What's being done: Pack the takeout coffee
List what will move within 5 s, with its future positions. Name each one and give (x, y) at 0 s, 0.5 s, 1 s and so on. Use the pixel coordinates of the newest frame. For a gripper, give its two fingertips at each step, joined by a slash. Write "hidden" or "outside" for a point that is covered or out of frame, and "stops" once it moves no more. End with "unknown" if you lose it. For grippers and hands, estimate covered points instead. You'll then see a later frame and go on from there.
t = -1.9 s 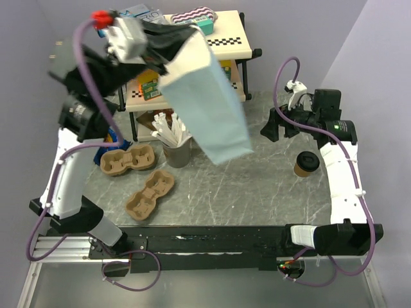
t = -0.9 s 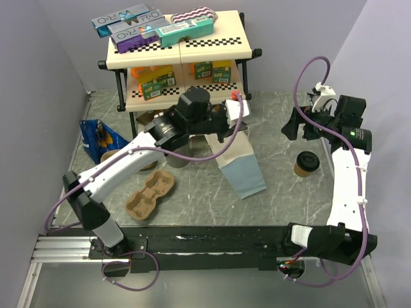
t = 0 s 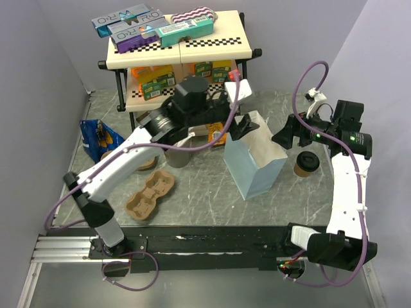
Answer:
light blue paper bag: (254, 157) (254, 157) (254, 157) (254, 157) (257, 152) (257, 150) (254, 151) (251, 150) stops
robot's left gripper: (249, 101)/(259, 126) (227, 123)/(234, 149) (243, 106)/(251, 127) (254, 110)/(261, 128) (254, 130)/(254, 130) (245, 146)/(245, 153) (217, 140)/(218, 163) (163, 159)/(171, 177) (143, 178)/(154, 186) (145, 183)/(155, 190) (146, 189)/(154, 195)
robot's right gripper: (272, 138)/(289, 132) (273, 144)/(291, 134) (271, 143)/(287, 137) (275, 143)/(284, 139) (278, 138)/(279, 137) (270, 128)/(270, 128) (266, 129)/(266, 129) stops

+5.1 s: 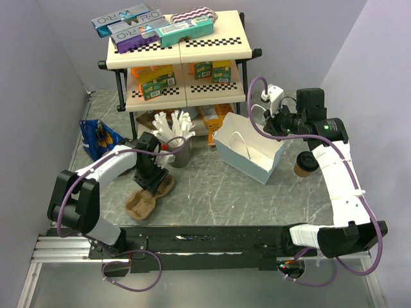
light blue paper bag: (249, 149) (249, 149) (250, 150) (250, 150) (249, 152) (247, 155) (246, 158) stops
brown cardboard cup carrier: (150, 195) (152, 195) (154, 196) (161, 188) (190, 143) (225, 127) (240, 128) (242, 130) (244, 151) (247, 157) (243, 147)
robot's left gripper: (146, 189)/(155, 195) (146, 193)/(153, 199) (148, 192)/(153, 196) (156, 190)/(159, 196) (180, 132)/(182, 140) (224, 126)/(226, 135) (233, 126)/(234, 136) (234, 127)/(235, 137) (238, 148)/(238, 157) (240, 153)/(239, 162) (237, 144)/(236, 154)
robot's right gripper: (264, 129)/(264, 129) (265, 129)/(265, 129) (264, 128)/(264, 128) (269, 133)/(269, 133) (263, 134)/(263, 134) (260, 136)/(260, 136) (259, 138)/(259, 138) stops

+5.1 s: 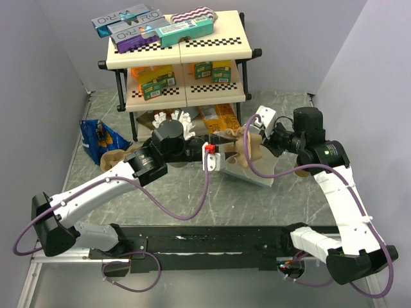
light blue paper bag: (245, 159) (246, 160) (246, 160) (245, 161) (244, 162) (241, 163) (242, 164) (243, 167) (244, 171) stops
brown cardboard cup carrier: (243, 146) (243, 145) (244, 154) (247, 164) (244, 167) (243, 166) (246, 164) (248, 167) (248, 171) stops
robot's left gripper: (237, 142)/(237, 152) (238, 140)/(238, 149) (233, 152)/(231, 161) (240, 159)/(237, 166) (241, 161)/(238, 168) (242, 162)/(240, 169) (241, 157)/(239, 165) (242, 166)/(239, 173) (241, 166)/(239, 173) stops
robot's right gripper: (259, 141)/(259, 141) (259, 141)/(259, 141) (258, 140)/(258, 140) (256, 140)/(256, 140) (257, 140)/(257, 140) (257, 139)/(257, 139) (256, 141)/(256, 141) (253, 145)/(253, 145) (256, 148)/(256, 148) stops

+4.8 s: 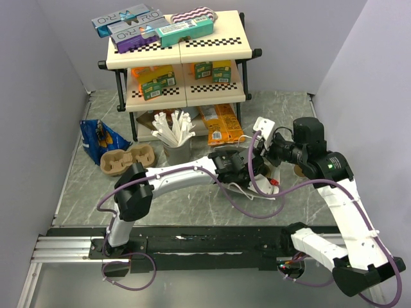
light blue paper bag: (246, 173) (247, 173) (247, 173) (247, 174) (245, 175) (240, 176) (237, 179) (236, 176) (234, 175) stops
brown cardboard cup carrier: (247, 173) (247, 173) (246, 173) (246, 174) (244, 175) (239, 177) (234, 179) (231, 177) hidden hidden hidden
robot's left gripper: (241, 169)/(238, 175) (241, 169)/(239, 175) (240, 169)/(238, 175) (241, 164)/(237, 178) (241, 164)/(238, 184) (242, 165)/(239, 187) (244, 161)/(243, 185) (245, 165)/(246, 187) (240, 130)/(246, 155) (244, 126)/(250, 152) (242, 105)/(251, 133)
robot's right gripper: (255, 150)/(255, 150) (256, 149)/(256, 149) (254, 150)/(254, 150) (253, 150)/(253, 150) (253, 145)/(253, 145) (250, 148)/(250, 148) (251, 148)/(251, 148) (247, 143)/(247, 143) (249, 149)/(249, 149) stops

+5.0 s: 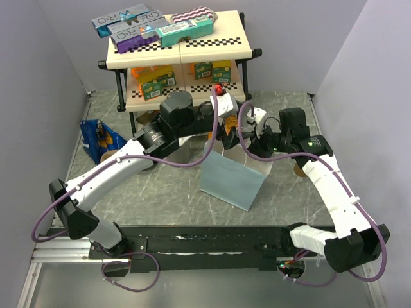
robot's left gripper: (243, 105)/(252, 133) (219, 119)/(220, 151) (216, 138)/(216, 167) (195, 119)/(202, 147) (184, 115)/(195, 141) (184, 121)/(195, 144) (207, 128)/(206, 153) (223, 146)/(220, 164) (230, 147)/(230, 147) (233, 132)/(233, 132) (234, 125)/(234, 125)
robot's right gripper: (248, 149)/(248, 149) (248, 149)/(248, 149) (247, 150)/(248, 148) (245, 142)/(256, 126) (283, 133)/(298, 127) (282, 153)/(302, 150) (265, 143)/(278, 131) (250, 144)/(258, 133) (251, 132)/(251, 132) (254, 115)/(254, 115) (253, 113)/(253, 113)

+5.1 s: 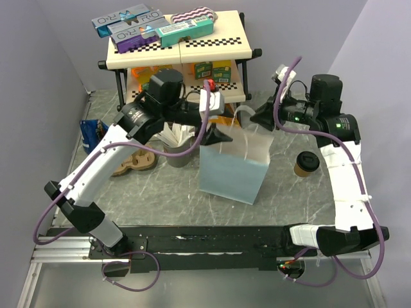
robot's left gripper: (234, 117)/(233, 139) (228, 109)/(230, 138) (214, 106)/(219, 136) (211, 115)/(215, 143) (214, 119)/(217, 146) stops
robot's right gripper: (250, 118)/(255, 111) (258, 125)/(274, 108) (283, 148)/(305, 144) (291, 158)/(313, 156) (297, 158)/(319, 157) (299, 158)/(320, 158) (301, 158)/(319, 158) (301, 158)/(319, 158) (301, 158)/(319, 158) (300, 159)/(317, 160) (299, 159)/(315, 160)

